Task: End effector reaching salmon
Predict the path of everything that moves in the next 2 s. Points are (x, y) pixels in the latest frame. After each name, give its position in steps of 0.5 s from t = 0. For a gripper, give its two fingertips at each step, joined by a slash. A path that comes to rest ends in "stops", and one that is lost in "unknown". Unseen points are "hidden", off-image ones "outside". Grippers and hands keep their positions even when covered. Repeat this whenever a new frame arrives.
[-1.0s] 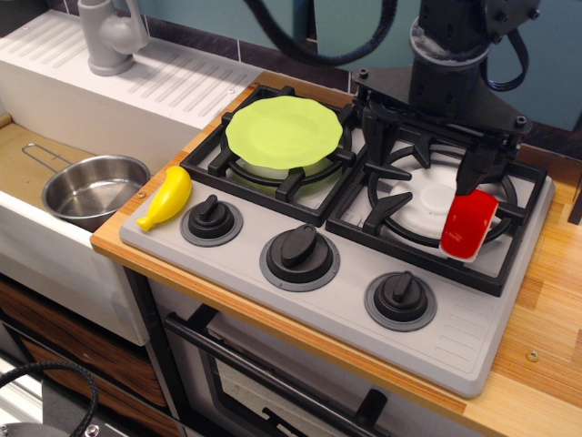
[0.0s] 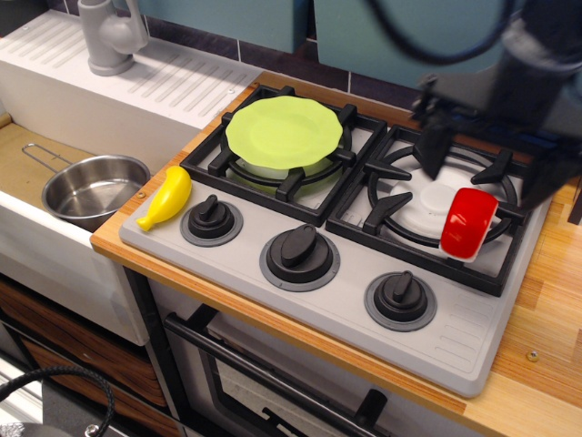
black robot gripper: (431, 179)/(527, 208) (474, 170)/(569, 197) (479, 197)/(567, 225) (439, 210)/(522, 240) (425, 201)/(507, 231)

